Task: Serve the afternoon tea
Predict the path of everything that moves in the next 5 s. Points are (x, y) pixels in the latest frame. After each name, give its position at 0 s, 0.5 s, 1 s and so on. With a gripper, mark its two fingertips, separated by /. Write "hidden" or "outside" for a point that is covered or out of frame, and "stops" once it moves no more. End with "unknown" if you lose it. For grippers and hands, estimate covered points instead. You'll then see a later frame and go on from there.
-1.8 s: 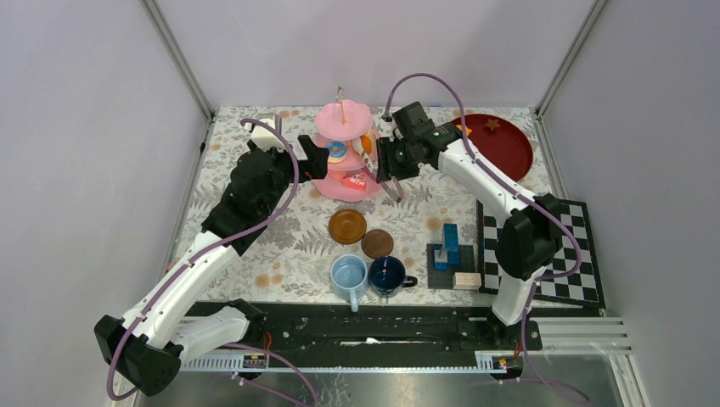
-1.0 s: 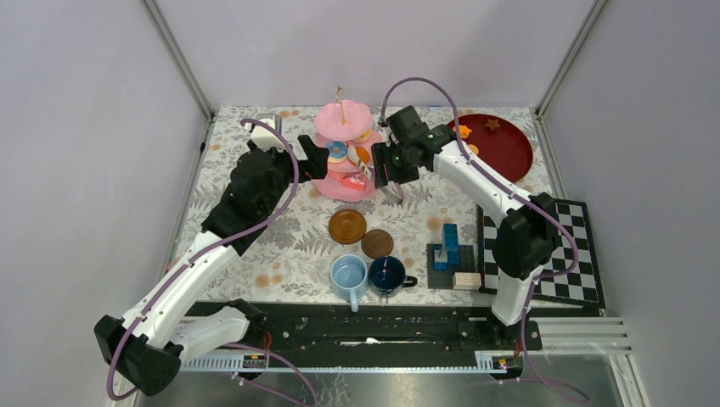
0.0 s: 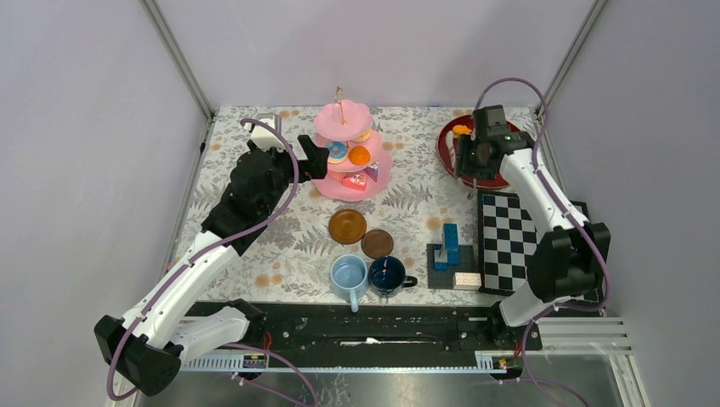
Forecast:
white serving tongs: (462, 163) (477, 149) (491, 140) (498, 141) (497, 141) (495, 138) (493, 139) (493, 141) (489, 143) (484, 143) (479, 142)
robot's right gripper: (456, 175)/(473, 177) (471, 151)/(487, 157) (485, 153)/(497, 164) (490, 149)/(498, 160) (489, 147)/(496, 157) (488, 143)/(494, 153) (485, 143)/(492, 152) (487, 148)/(495, 157) (479, 151)/(491, 157) (478, 152)/(493, 157) (475, 156)/(491, 158)

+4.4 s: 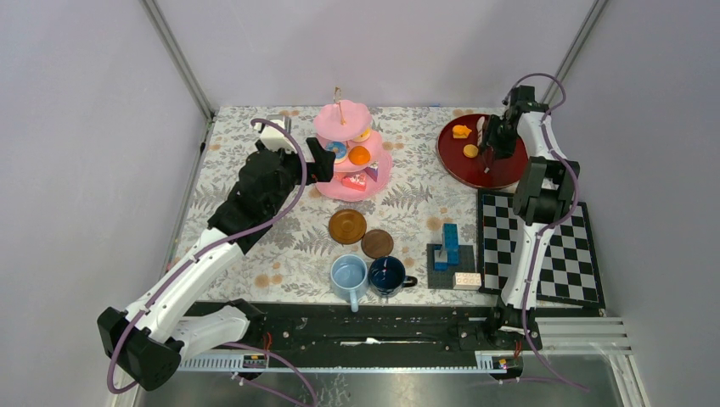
robot's left gripper: (300, 153)/(334, 153) (302, 154)/(335, 154) (302, 155)/(336, 154) (302, 155)/(336, 154) (302, 155)/(335, 154) (300, 137)/(334, 136) (302, 144)/(336, 144) stops

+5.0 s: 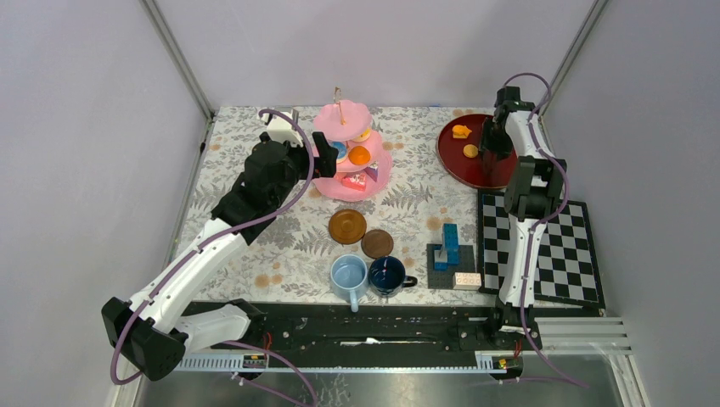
white serving tongs: (487, 147) (487, 151) (472, 146) (420, 128) (379, 129) (371, 129) (370, 130) (372, 129) (380, 123) (460, 145) (477, 161)
brown star cookie: hidden hidden (475, 118) (416, 100) (370, 101) (361, 102) (359, 103) (357, 106) stops
robot's left gripper: (302, 149)/(336, 149) (302, 149)/(336, 149) (297, 147)/(332, 146) (282, 138)/(318, 136) (279, 142)/(315, 139) (279, 142)/(315, 139) (279, 143)/(315, 141) (278, 143)/(314, 140) (278, 143)/(314, 140) (281, 146)/(316, 143) (283, 146)/(319, 144)
robot's right gripper: (482, 157)/(495, 160) (482, 159)/(496, 162) (475, 155)/(488, 159) (412, 139)/(426, 139) (371, 143)/(385, 141) (371, 146)/(385, 143) (369, 146)/(383, 143) (369, 147)/(385, 144) (376, 139)/(391, 136) (461, 144)/(477, 146) (473, 175)/(490, 177)

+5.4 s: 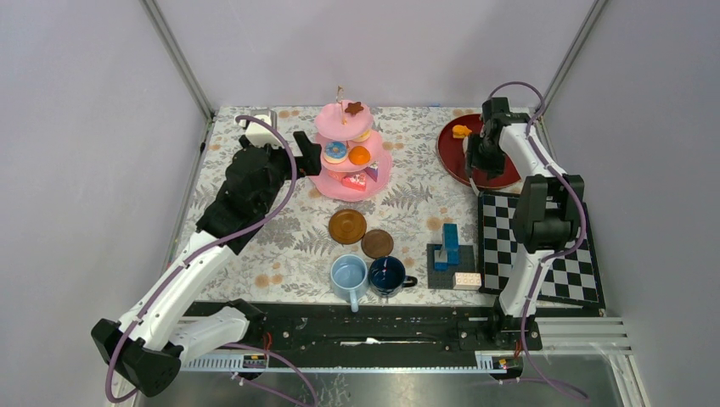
white serving tongs: (472, 164) (468, 164) (468, 164) (460, 159) (439, 145) (409, 139) (360, 150) (344, 152) (346, 153) (346, 151) (359, 152)
round yellow biscuit: hidden hidden hidden hidden hidden (401, 107) (347, 119) (330, 123) stops
robot's right gripper: (469, 176)/(486, 179) (466, 175)/(482, 177) (466, 178)/(481, 180) (469, 173)/(484, 175) (466, 155)/(481, 158) (405, 158)/(418, 159) (354, 176)/(366, 174) (340, 163)/(354, 159) (347, 167)/(362, 163) stops

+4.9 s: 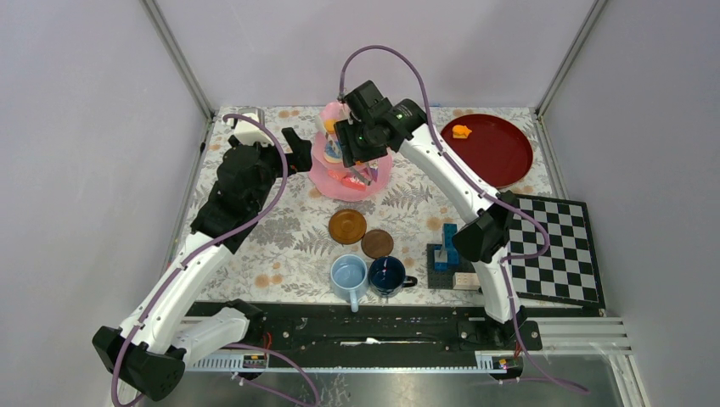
white serving tongs: (345, 150) (398, 157) (442, 162) (455, 154) (466, 148) (466, 149) (466, 148) (469, 140) (459, 136) (402, 141) (378, 137)
orange fish-shaped pastry: (461, 132) hidden hidden hidden (461, 132) (461, 132) (462, 130) (466, 121) (454, 113) (389, 114) (361, 111)
robot's left gripper: (274, 145)/(309, 141) (274, 145)/(309, 141) (276, 146)/(310, 142) (282, 147)/(316, 145) stops
robot's right gripper: (346, 165)/(363, 159) (367, 176)/(382, 170) (448, 173)/(465, 173) (466, 165)/(480, 167) (463, 156)/(480, 158) (462, 157)/(479, 159) (462, 155)/(477, 157) (464, 150)/(477, 152) (466, 145)/(480, 148) (399, 157)/(414, 155) (379, 152)/(394, 147)

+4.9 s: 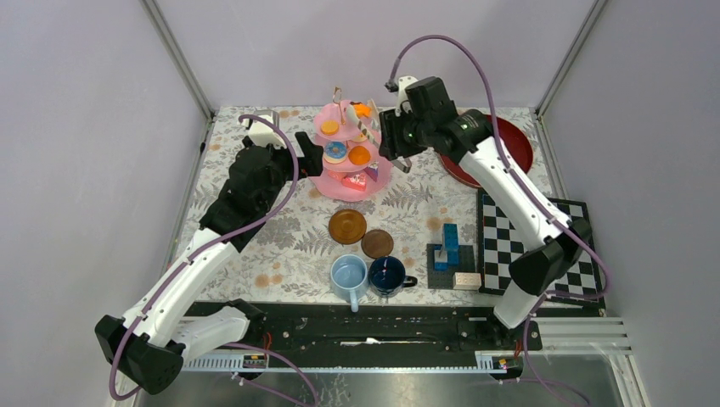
white serving tongs: (378, 136) (375, 139) (378, 136) (381, 132) (410, 135) (463, 145) (469, 146) (465, 143) (464, 142) (471, 138) (476, 137)
robot's right gripper: (381, 152)/(396, 147) (376, 152)/(391, 146) (375, 149)/(394, 141) (379, 144)/(396, 138) (387, 140)/(404, 134) (471, 153)/(487, 154) (465, 153)/(481, 156) (461, 149)/(478, 150) (460, 147)/(474, 149) (465, 145)/(479, 146) (472, 143)/(487, 145)

